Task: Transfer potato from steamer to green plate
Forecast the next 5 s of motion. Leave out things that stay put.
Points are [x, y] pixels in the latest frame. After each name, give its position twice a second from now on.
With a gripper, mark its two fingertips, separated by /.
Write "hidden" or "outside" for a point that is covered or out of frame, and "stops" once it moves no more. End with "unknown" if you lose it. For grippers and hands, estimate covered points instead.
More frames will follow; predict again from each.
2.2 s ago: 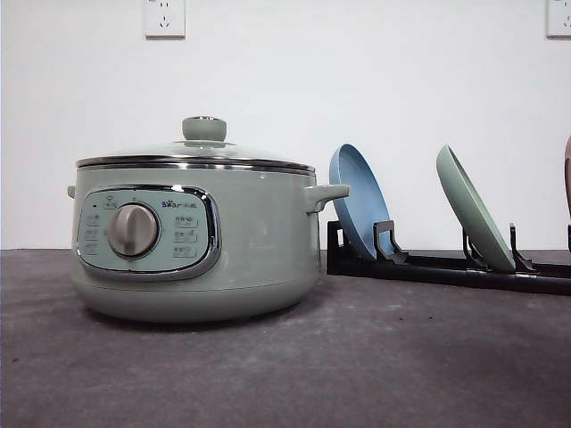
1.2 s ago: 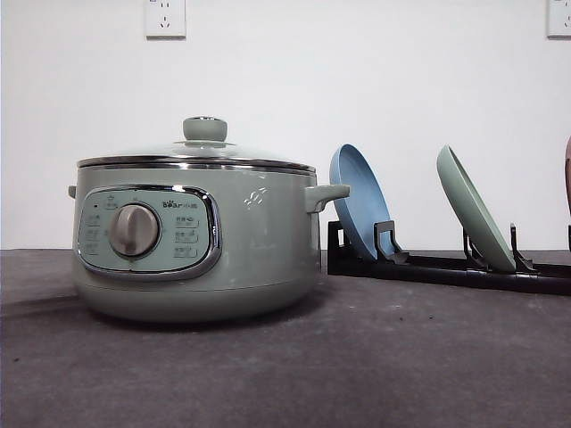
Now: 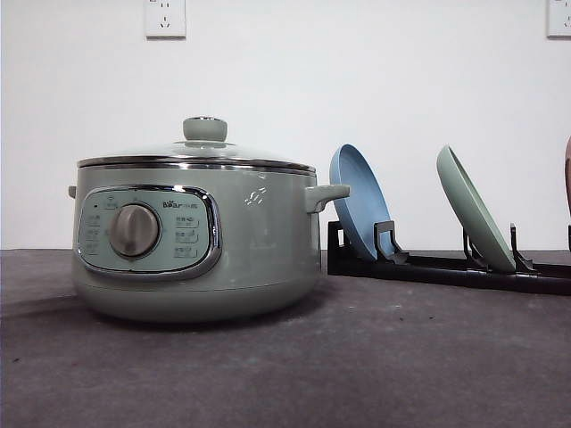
green plate: [476, 210] [476, 210] [476, 210] [476, 210] [475, 210] [475, 194] [484, 114] [493, 35] [504, 95] [515, 206] [527, 316]
right gripper: outside [486, 0]/[542, 29] [441, 62]/[503, 85] [417, 126]/[476, 146] [425, 147]/[459, 155] [435, 153]/[448, 150] outside outside outside outside [476, 378]/[486, 357]

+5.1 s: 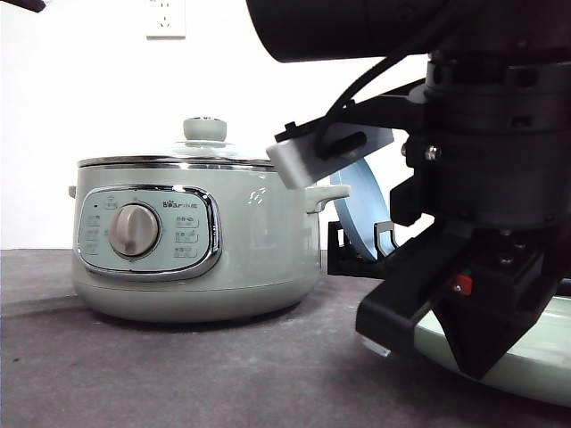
glass steamer lid: [198, 152] [198, 152] [198, 152] [198, 152] [198, 152] [198, 152] [198, 152] [198, 152] [198, 152] [195, 135] [188, 102]
left gripper: [43, 9]/[83, 0] [43, 9]/[83, 0] [43, 9]/[83, 0] [56, 8]/[99, 0] [90, 24]/[143, 0] [142, 82]/[205, 58] [172, 122]/[240, 107] [175, 135]/[240, 123] [184, 138]/[230, 132] [184, 116]/[220, 112] [176, 77]/[214, 73]
right gripper: [476, 378]/[486, 357] [382, 236]/[453, 220] [465, 36]/[549, 71] outside outside outside outside outside outside outside outside

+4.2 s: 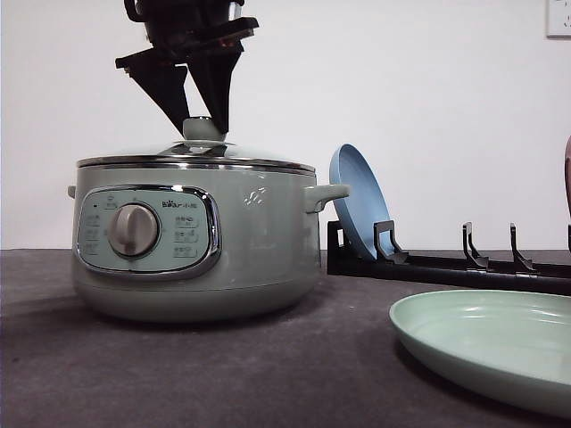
glass steamer lid: [198, 152] [192, 119] [180, 87] [102, 61] [21, 47] [0, 51] stops
left gripper: [188, 136]/[224, 133] [180, 98]/[217, 94] [168, 60]/[206, 56] [86, 31]/[125, 29] [4, 14]/[41, 13] [0, 17]/[6, 14] stops
right gripper: outside outside outside outside outside outside [278, 19]/[328, 63] [174, 116]/[234, 140] [171, 190]/[221, 195] [187, 179]/[227, 180] [207, 109]/[252, 103]

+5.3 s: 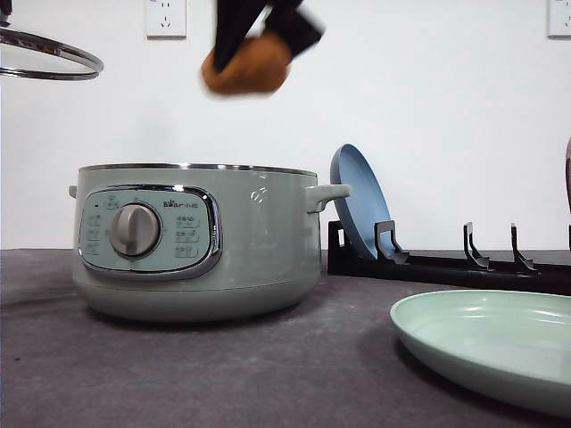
glass steamer lid: [1, 50] [1, 50] [2, 49] [2, 49] [2, 49] [2, 49] [2, 49] [2, 49] [11, 47] [36, 43] [106, 30]
brown potato: [246, 65] [361, 95] [477, 124] [551, 180] [545, 270] [535, 306] [535, 316] [535, 322] stops
left gripper: [0, 16]/[8, 14] [0, 16]/[8, 14] [0, 16]/[9, 14] [0, 16]/[9, 13] [0, 16]/[9, 13] [0, 16]/[9, 13] [0, 16]/[9, 13] [0, 16]/[9, 13] [0, 14]/[23, 12] [19, 10]/[55, 9] outside
right gripper: [219, 71]/[266, 62] [336, 102]/[377, 95] [454, 133]/[489, 128] [524, 190]/[569, 185] [509, 280]/[562, 276] [498, 313]/[551, 308] [480, 263]/[544, 265] [455, 137]/[532, 154] outside outside outside

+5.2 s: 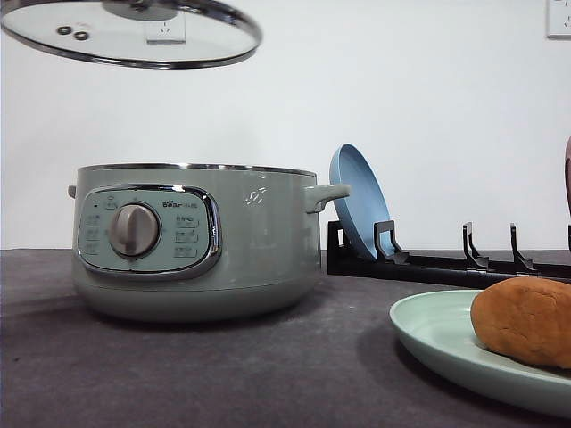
glass steamer lid: [132, 25] [179, 68] [195, 119] [196, 137] [198, 143] [200, 151] stops
left gripper: outside [166, 31]/[210, 37] [186, 90]/[227, 91] [188, 111]/[229, 111] [188, 119]/[228, 119] [191, 134]/[228, 131] [189, 136]/[227, 133] [178, 130]/[243, 121] outside outside outside

